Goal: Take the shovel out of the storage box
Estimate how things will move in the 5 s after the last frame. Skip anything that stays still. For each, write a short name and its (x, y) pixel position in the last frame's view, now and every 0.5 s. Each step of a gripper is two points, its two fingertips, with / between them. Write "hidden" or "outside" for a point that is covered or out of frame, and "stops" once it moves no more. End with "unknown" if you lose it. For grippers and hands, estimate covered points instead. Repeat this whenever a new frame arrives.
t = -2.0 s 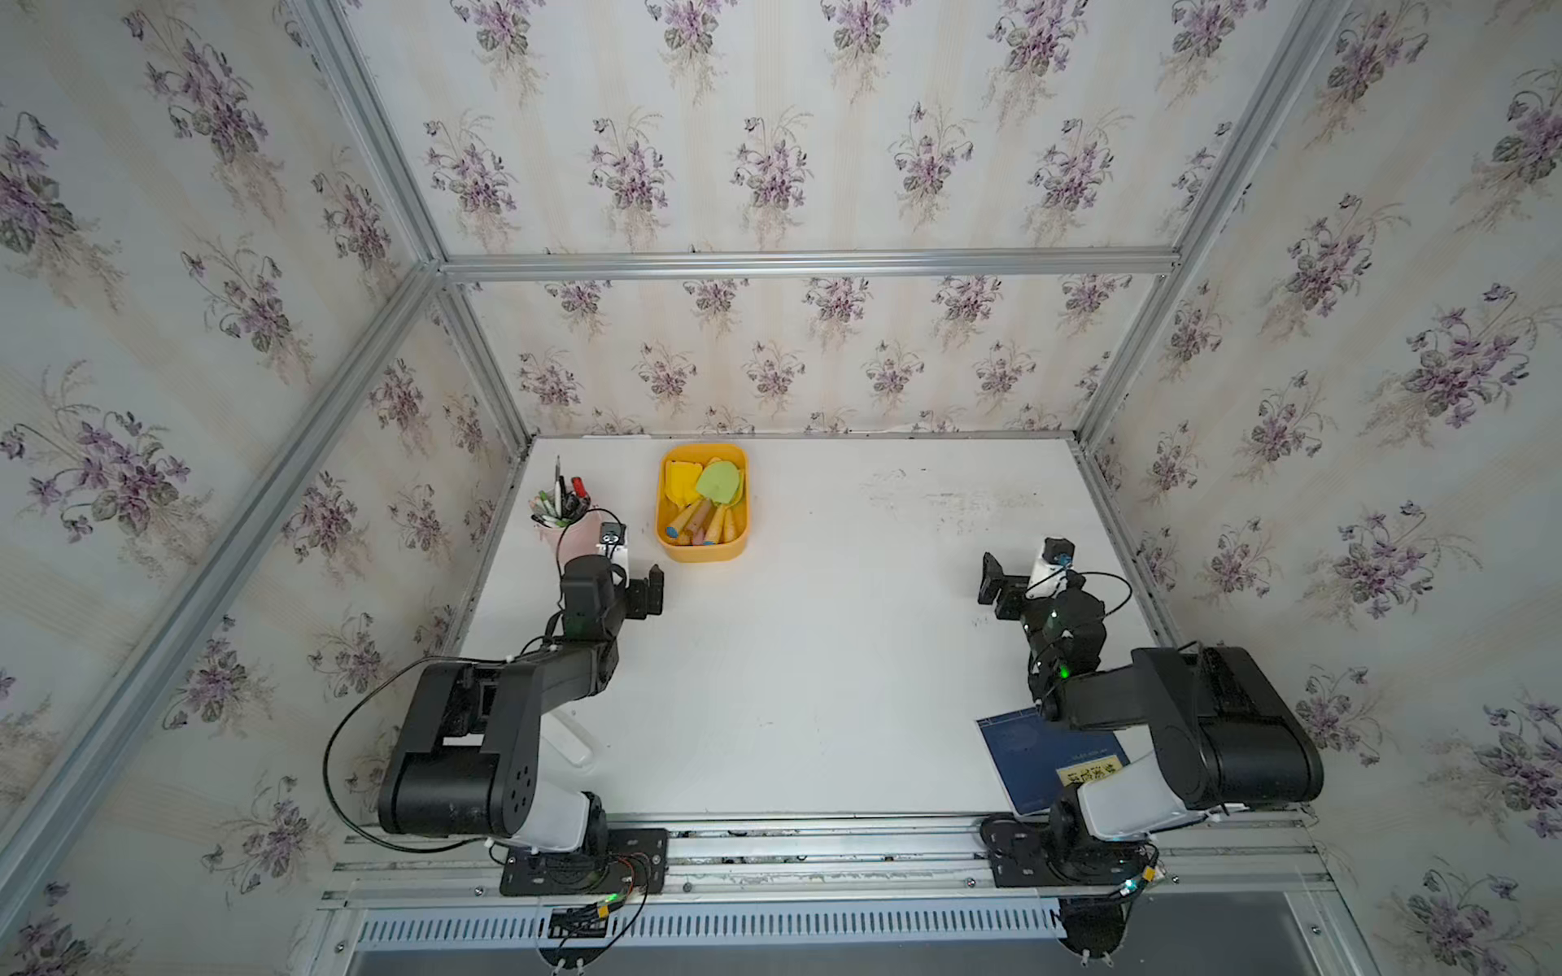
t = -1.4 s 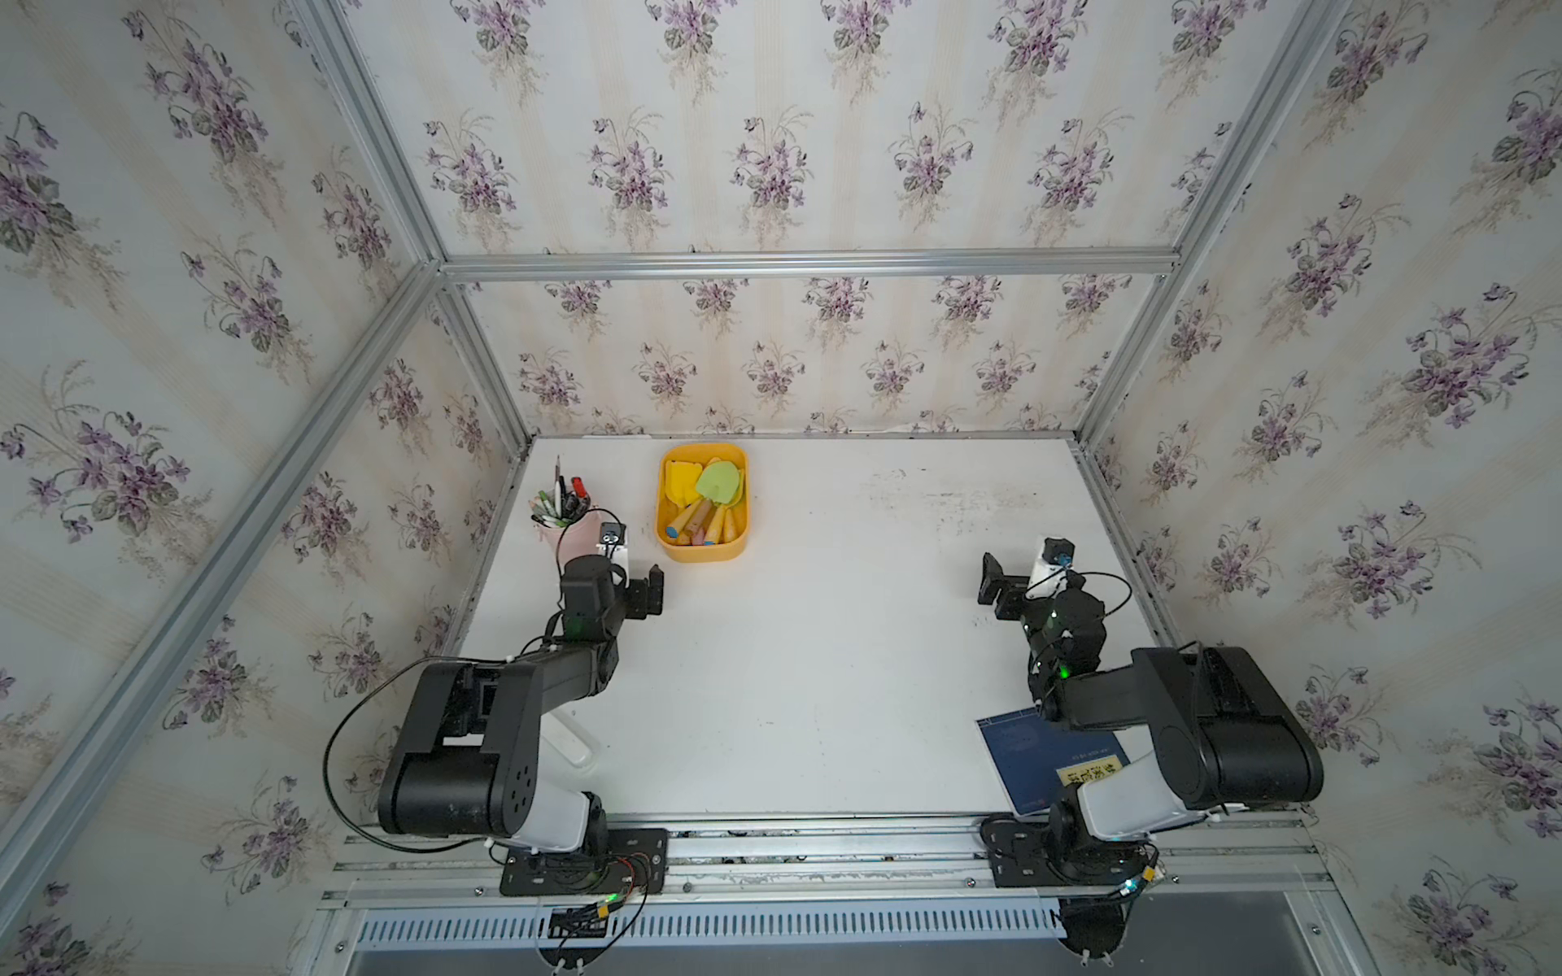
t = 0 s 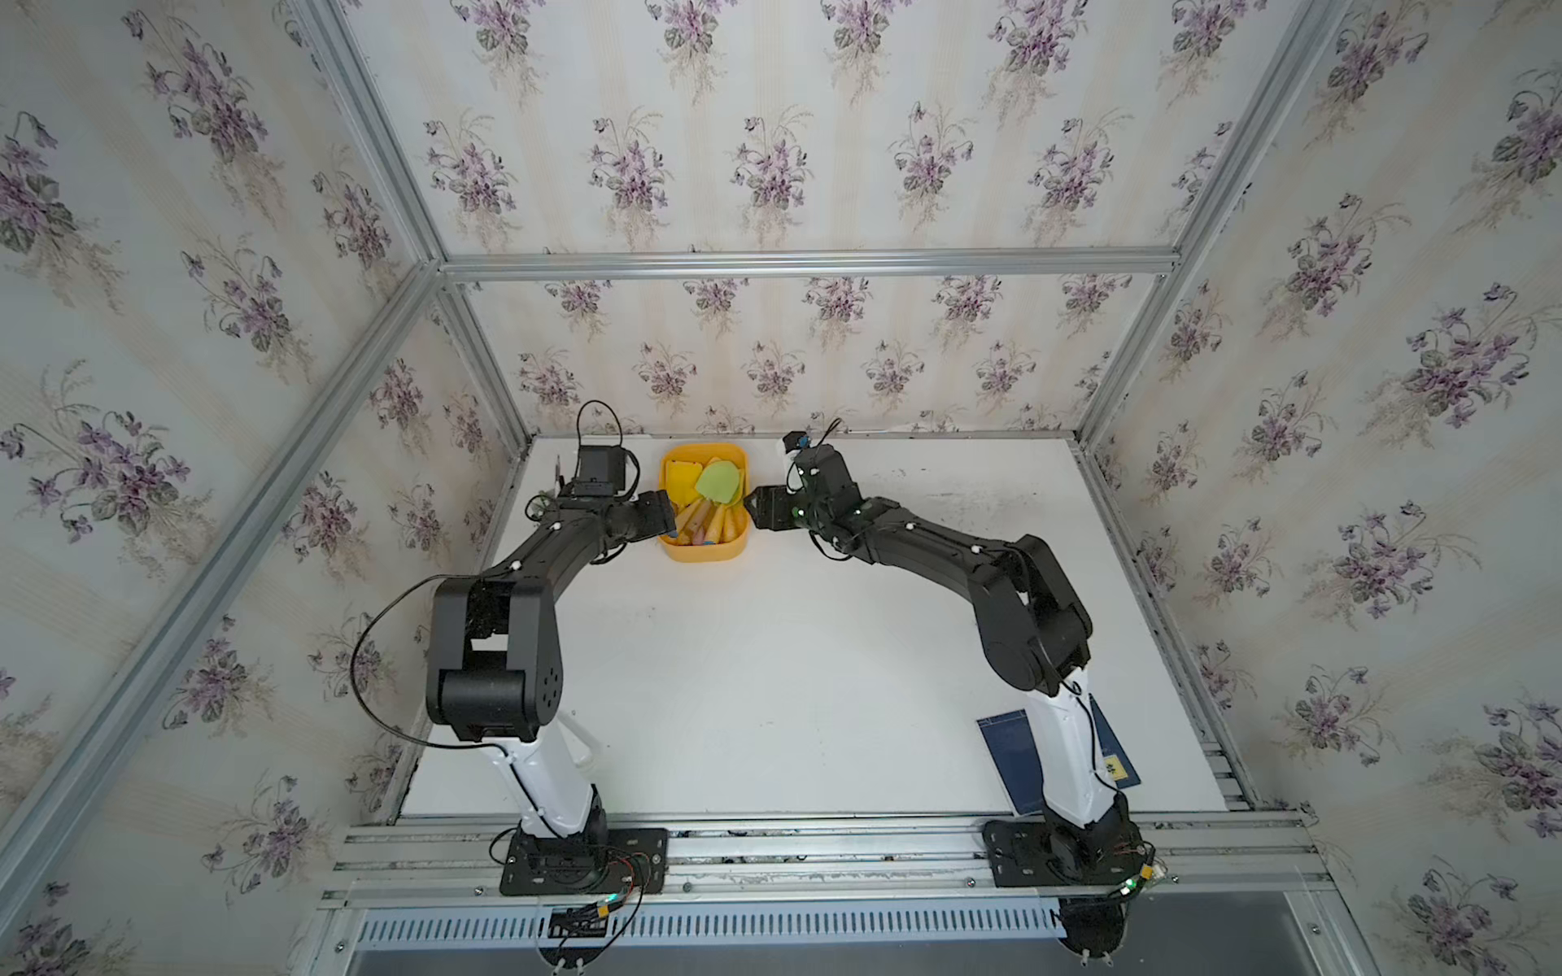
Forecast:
yellow storage box: (703, 503) (703, 503) (703, 504) (707, 518) (714, 558) (715, 574) stops
light green shovel with wooden handle: (713, 495) (713, 495) (713, 497) (716, 513) (724, 551) stops
yellow shovel with blue tip: (718, 505) (718, 505) (718, 507) (721, 523) (728, 561) (730, 576) stops
yellow shovel with blue tip: (696, 503) (696, 503) (697, 504) (702, 518) (709, 558) (708, 574) stops
bright green shovel with yellow handle: (727, 505) (727, 505) (728, 507) (731, 523) (738, 563) (739, 579) stops
purple shovel with pink handle: (698, 515) (698, 515) (699, 516) (704, 531) (709, 572) (708, 589) stops
plain yellow shovel: (683, 495) (683, 495) (684, 497) (687, 512) (692, 549) (693, 564) stops
robot's left gripper: (632, 526)/(671, 514) (649, 526)/(671, 519) (659, 525)/(667, 523) (669, 544)/(670, 543) (670, 593)/(671, 593) (664, 605)/(665, 604) (660, 608)/(664, 607) (646, 602)/(664, 597) (653, 593)/(668, 589) stops
robot's right gripper: (746, 501)/(781, 498) (734, 506)/(757, 505) (738, 509)/(748, 509) (749, 526)/(754, 526) (758, 579)/(763, 579) (752, 602)/(766, 601) (753, 600)/(781, 598) (709, 599)/(734, 597) (695, 600)/(717, 600) stops

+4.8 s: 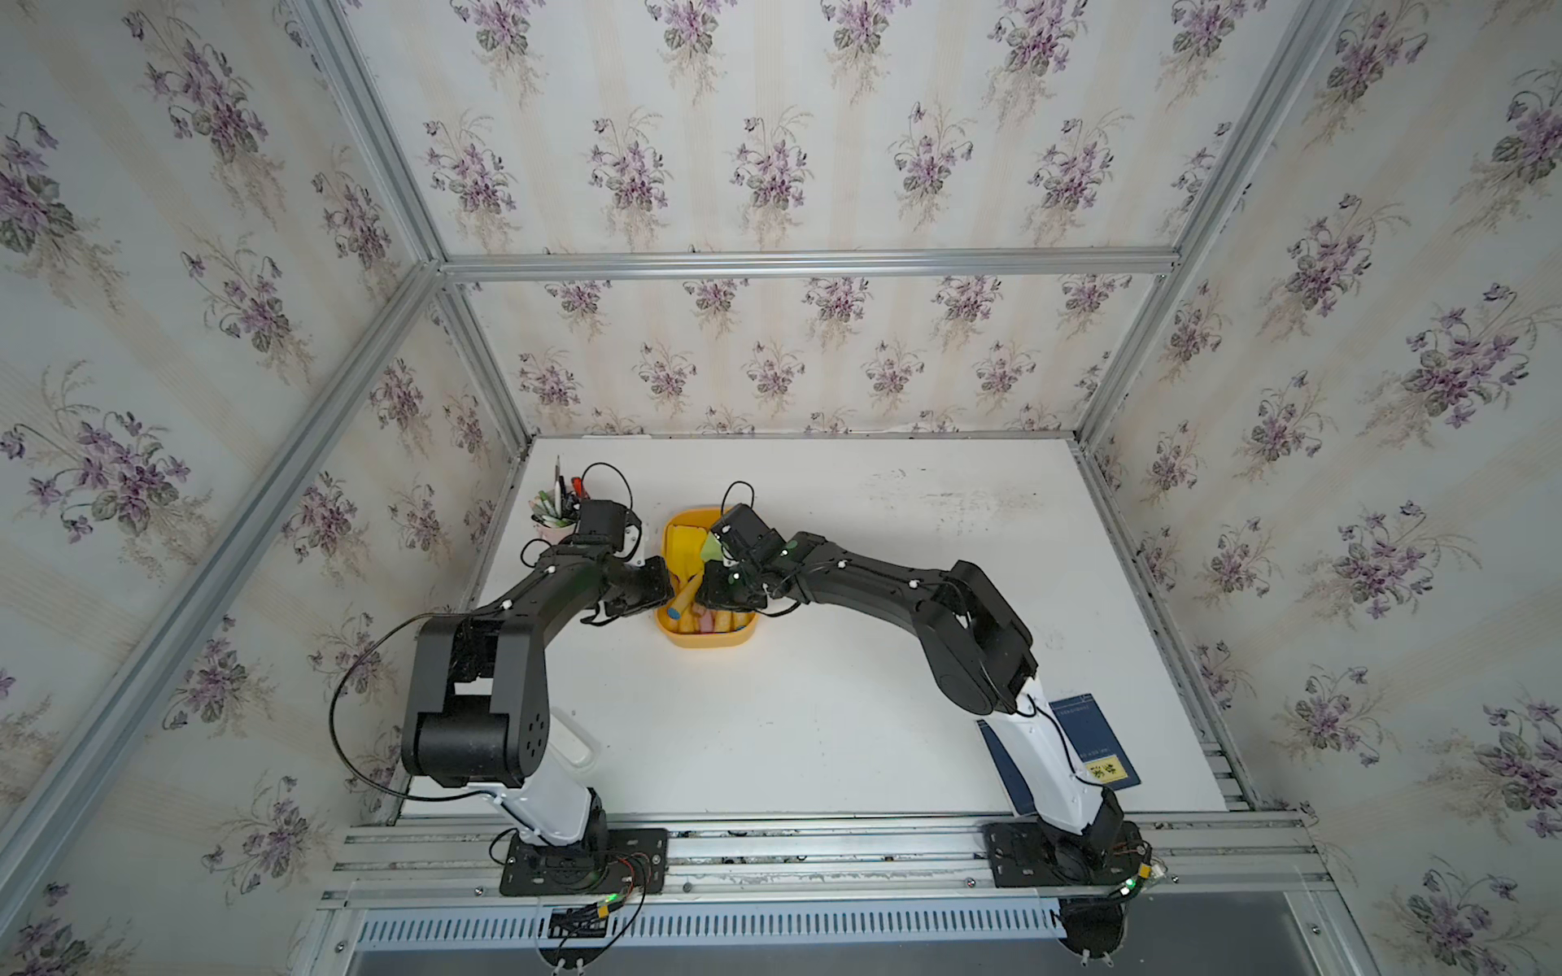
light green shovel with wooden handle: (718, 564) (722, 559) (720, 554) (717, 546) (716, 530) (766, 504) (801, 525) (818, 536) stops
robot's right gripper: (699, 598)/(714, 599) (701, 592)/(721, 595) (698, 591)/(713, 595) (703, 589)/(715, 592) (703, 573)/(714, 575) (768, 544)/(780, 546) (820, 564)/(831, 567) (819, 563)/(830, 566) (809, 568)/(819, 570) stops

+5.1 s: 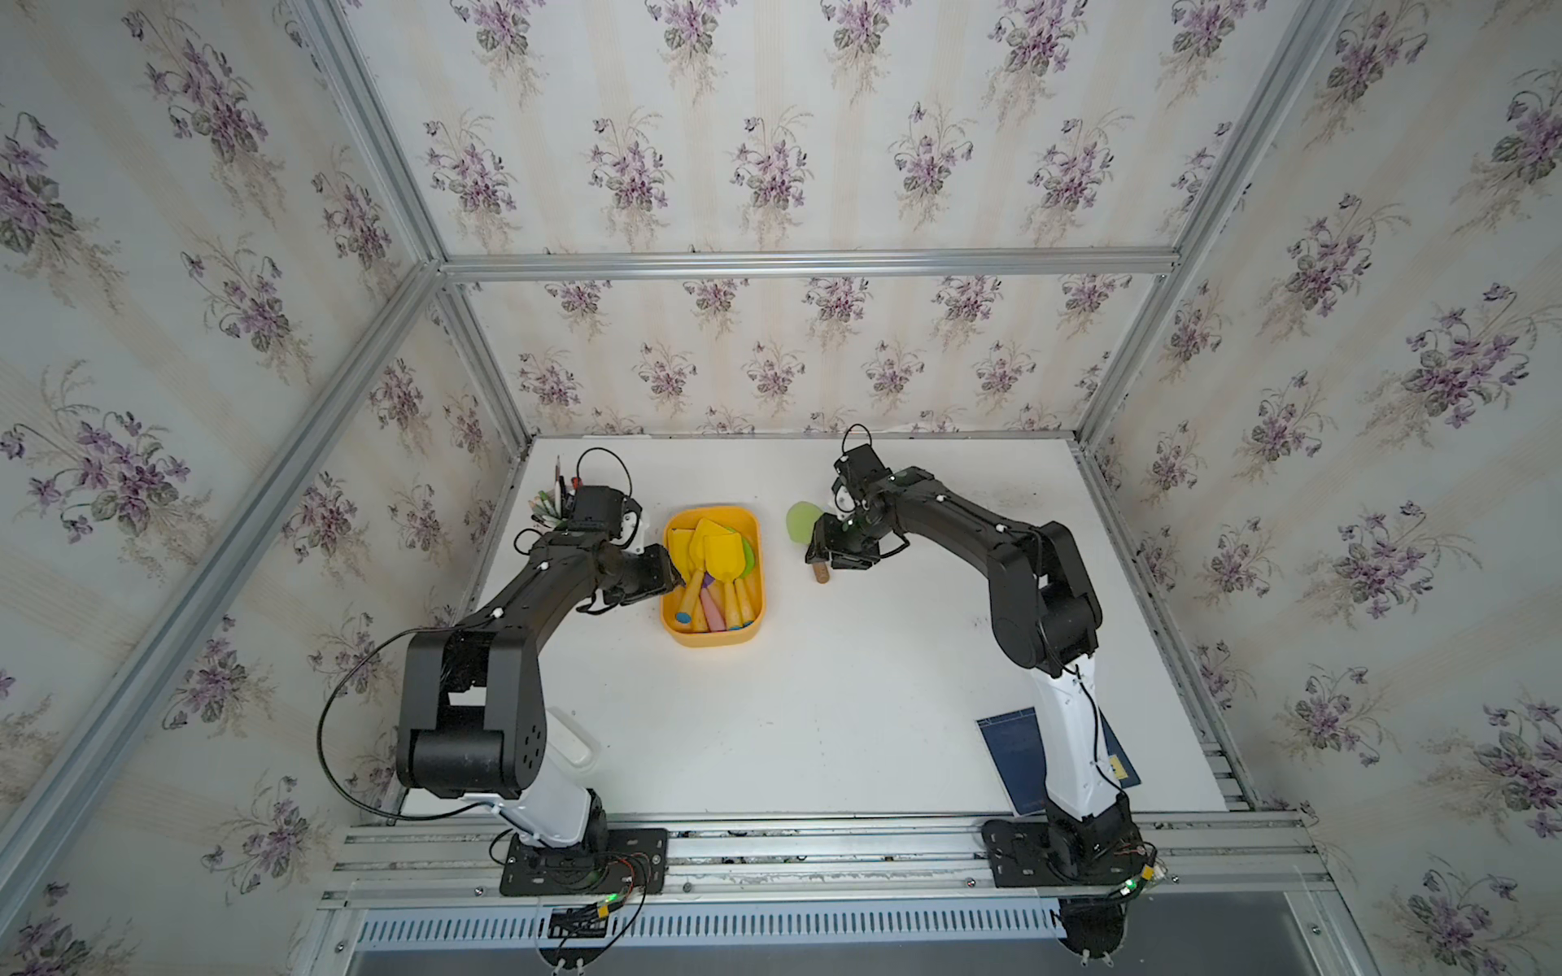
yellow shovel with blue tip: (725, 573) (725, 573) (725, 573) (725, 573) (729, 572) (732, 570) (732, 569) (730, 549) (808, 523) (859, 527) (859, 535)
robot's right gripper: (808, 559)/(832, 565) (772, 534)/(796, 536) (713, 567)/(735, 566) (715, 588)/(736, 586) (722, 596)/(742, 592) (727, 605)/(744, 602) (730, 601)/(739, 599) (726, 576)/(736, 575) (800, 535)/(810, 535) (868, 553)/(878, 554) (862, 566)/(872, 566)

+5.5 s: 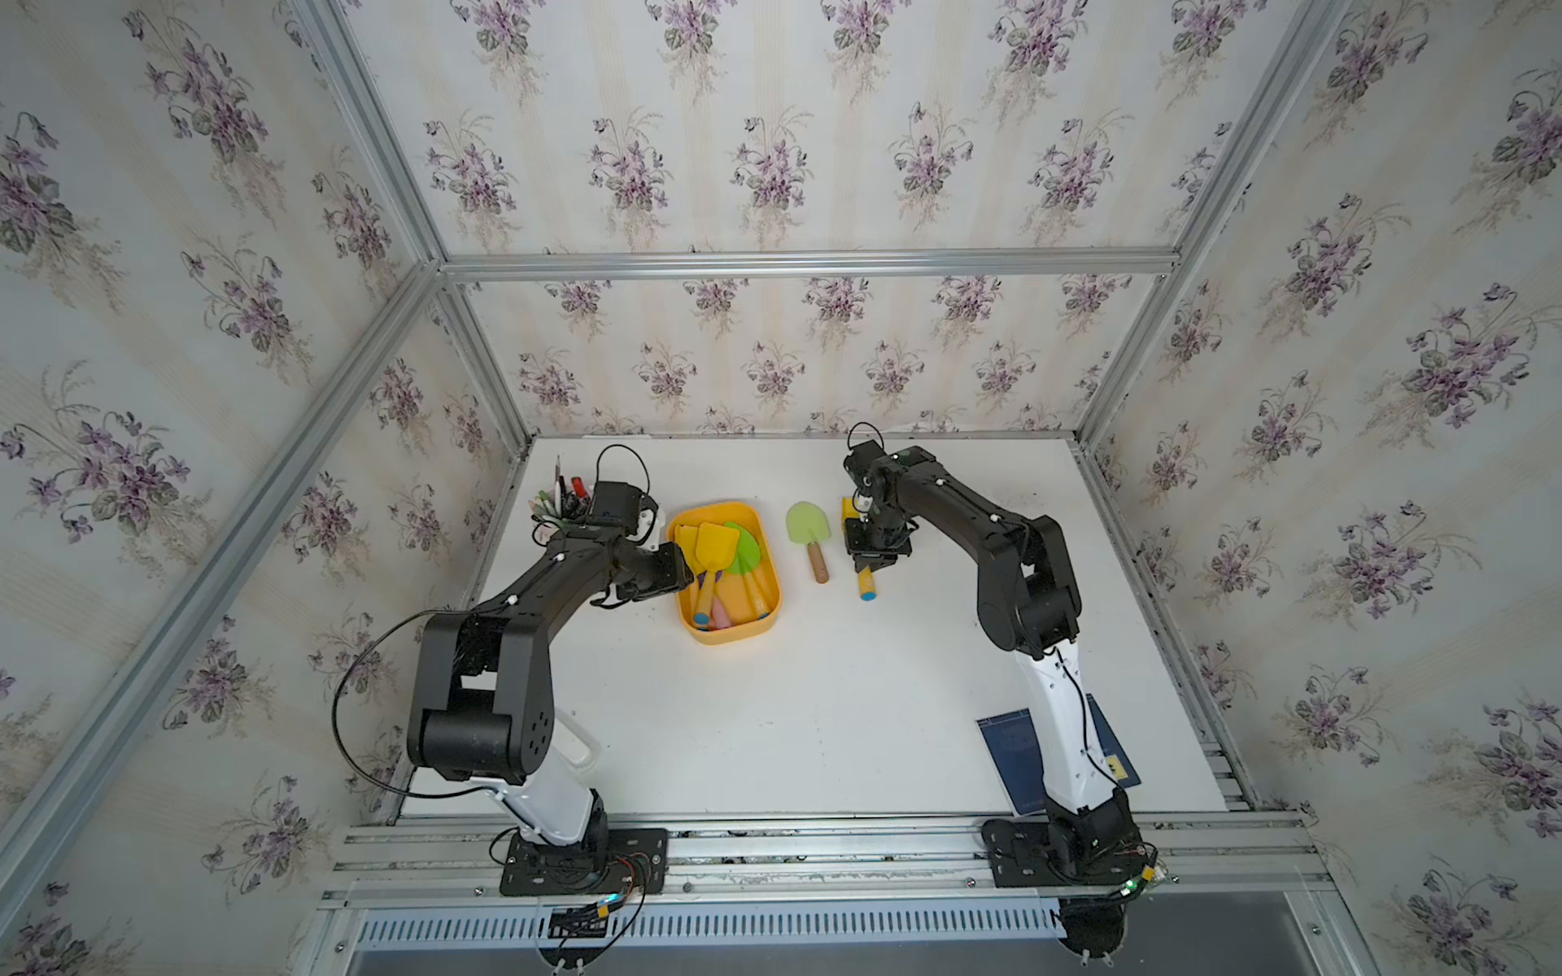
yellow shovel with blue tip: (713, 569) (713, 569) (713, 569) (713, 569) (713, 569) (714, 569) (717, 569) (722, 564) (731, 532) (883, 503) (904, 531)
robot's left gripper: (670, 585)/(692, 579) (670, 585)/(692, 579) (671, 583)/(693, 577) (672, 590)/(690, 585) (673, 585)/(685, 582) (672, 591)/(683, 587) (671, 589)/(683, 585) (671, 587)/(683, 583) (674, 574)/(695, 566) (695, 560)/(717, 550) (700, 560)/(729, 549)
robot's right gripper: (859, 569)/(869, 569) (856, 566)/(870, 567) (856, 557)/(873, 557) (799, 543)/(816, 542) (699, 577)/(722, 577) (697, 591)/(718, 592) (701, 594)/(717, 595) (705, 593)/(717, 593) (724, 563)/(736, 564) (877, 532)/(888, 535) (905, 558)/(916, 561)

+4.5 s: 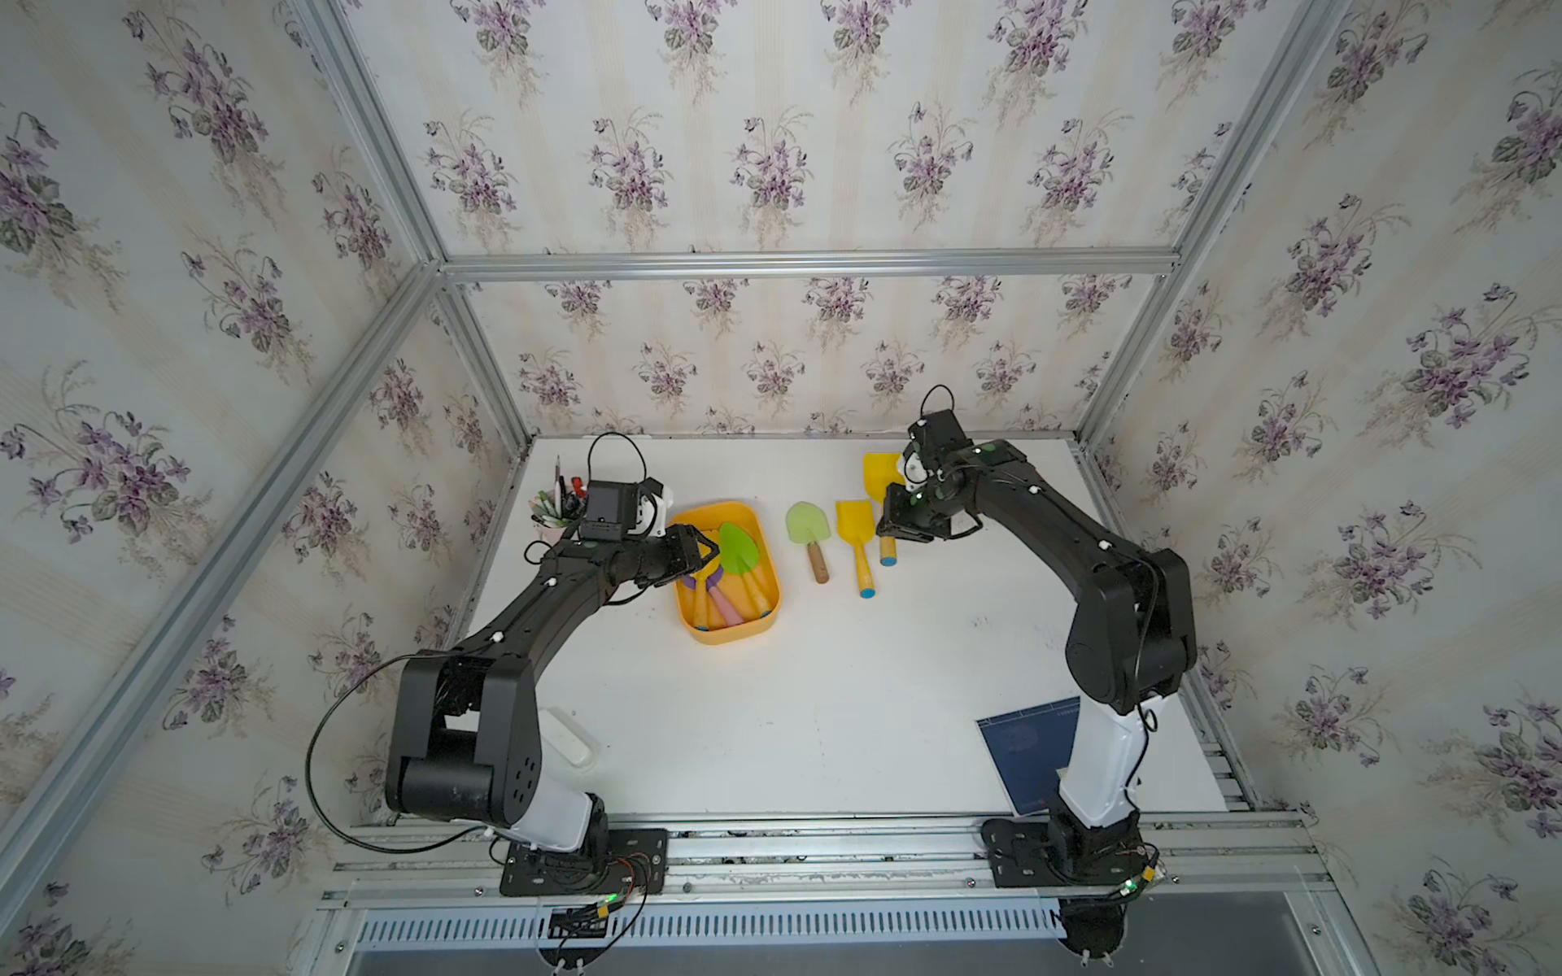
yellow shovel with blue tip: (883, 503) (904, 531) (908, 542) stops
robot's left gripper: (695, 560)/(717, 550) (700, 560)/(729, 549) (698, 563)/(727, 552) (700, 566)/(729, 555) (740, 545)/(762, 531) (718, 544)/(746, 532) (671, 548)/(703, 537) (651, 581)/(684, 569) (664, 569)/(690, 560) (692, 550)/(712, 544) (682, 557)/(703, 550)
robot's right gripper: (877, 532)/(888, 535) (905, 558)/(916, 561) (904, 567)/(915, 570) (906, 566)/(917, 569) (907, 568)/(924, 572) (908, 536)/(929, 541) (764, 525)/(784, 526) (728, 569)/(746, 568) (731, 577)/(750, 573) (735, 586)/(753, 580) (745, 586)/(764, 580)

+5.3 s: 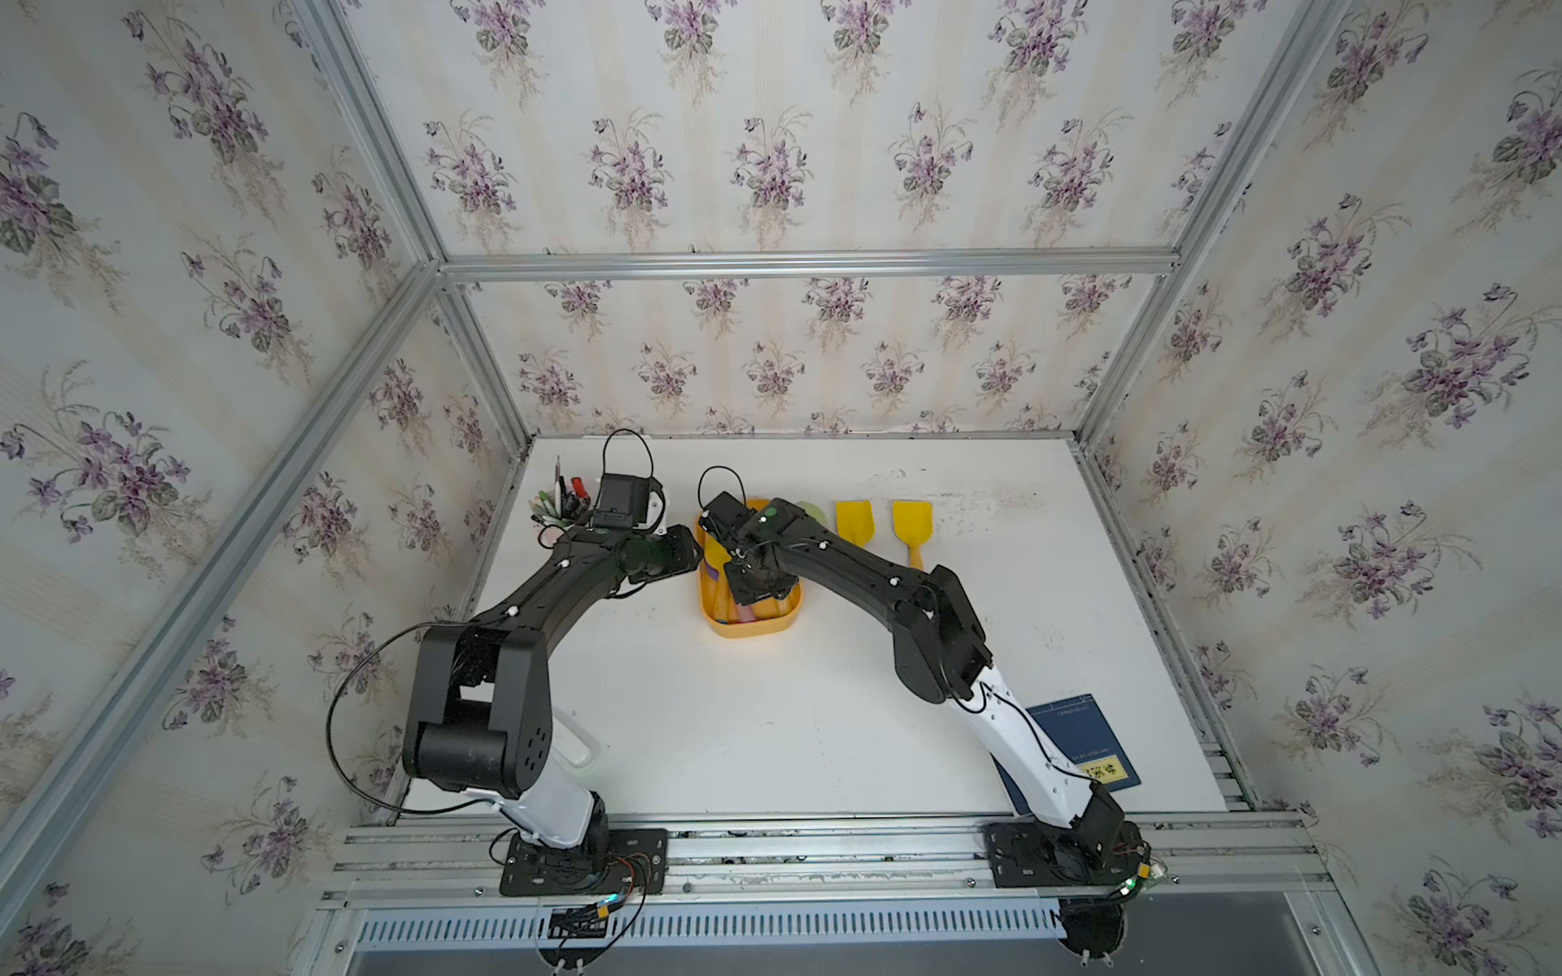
robot's left gripper: (680, 560)/(702, 553) (682, 572)/(703, 566) (684, 573)/(699, 568) (686, 577)/(700, 571) stops
robot's right gripper: (750, 593)/(770, 586) (740, 579)/(761, 574) (711, 590)/(737, 587) (714, 586)/(730, 585) (714, 586)/(727, 585) (730, 554)/(735, 553) (734, 577)/(757, 572) (739, 584)/(765, 574) (748, 596)/(774, 584) stops

